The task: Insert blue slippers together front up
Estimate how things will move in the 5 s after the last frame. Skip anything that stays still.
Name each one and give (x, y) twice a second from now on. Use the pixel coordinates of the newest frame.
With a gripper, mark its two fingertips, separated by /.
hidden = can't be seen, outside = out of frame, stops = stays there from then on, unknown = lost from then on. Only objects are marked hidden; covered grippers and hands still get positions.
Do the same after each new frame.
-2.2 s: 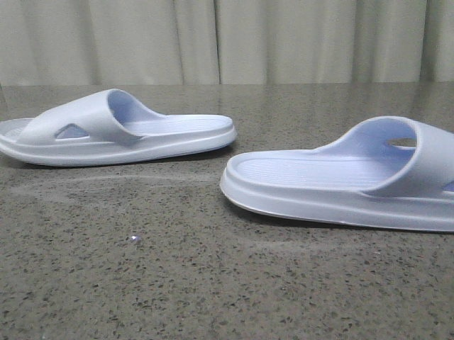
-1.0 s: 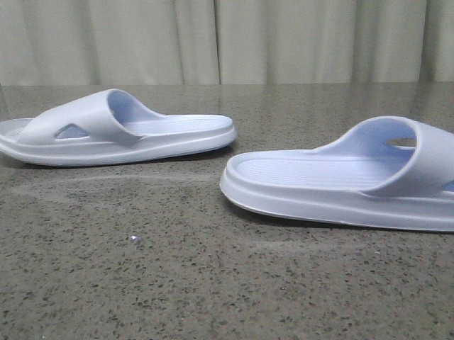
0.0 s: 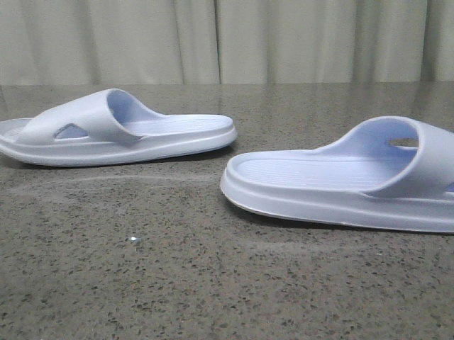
light blue slipper: (362, 181) (362, 181) (362, 181) (362, 181) (362, 181) (362, 181) (358, 178) (358, 168) stops
left gripper: outside outside outside outside outside outside outside outside (16, 122)/(2, 155) (22, 123)/(7, 155) (28, 125)/(12, 156)

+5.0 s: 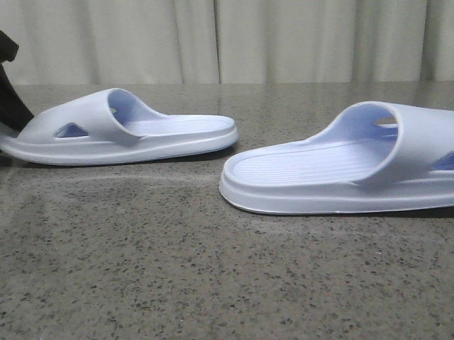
light blue slipper: (116, 133) (120, 134) (118, 126) (140, 112) (156, 80) (156, 65) (154, 51) (151, 37) (145, 31) (138, 58) (130, 93)
light blue slipper: (359, 166) (360, 155) (356, 69) (344, 56) (329, 49) (297, 62) (261, 66) (246, 57) (242, 49) (228, 60) (211, 78)
left gripper: (28, 125)/(12, 156) (29, 125)/(16, 145) (25, 100)/(13, 118) (47, 71)/(34, 87) (64, 35)/(51, 52) (77, 8)/(61, 19) outside outside outside outside outside
right gripper: outside outside outside outside (436, 28)/(448, 46) (398, 57)/(410, 72) (347, 83)/(359, 95) (330, 73)/(343, 87) (331, 50)/(346, 67) (342, 38)/(355, 58) (355, 31)/(366, 52)

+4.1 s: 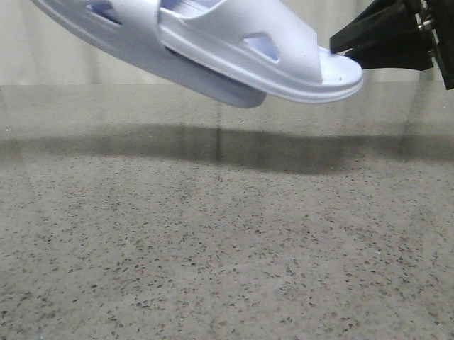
light blue slipper: (144, 30) (136, 65) (128, 100) (122, 128) stops
light blue slipper: (241, 47) (224, 64) (208, 81) (195, 95) (196, 96) stops
right gripper: (331, 45)/(346, 62) (345, 37)/(357, 57) (358, 29)/(368, 51) (369, 23)/(377, 47) outside outside outside outside outside outside outside

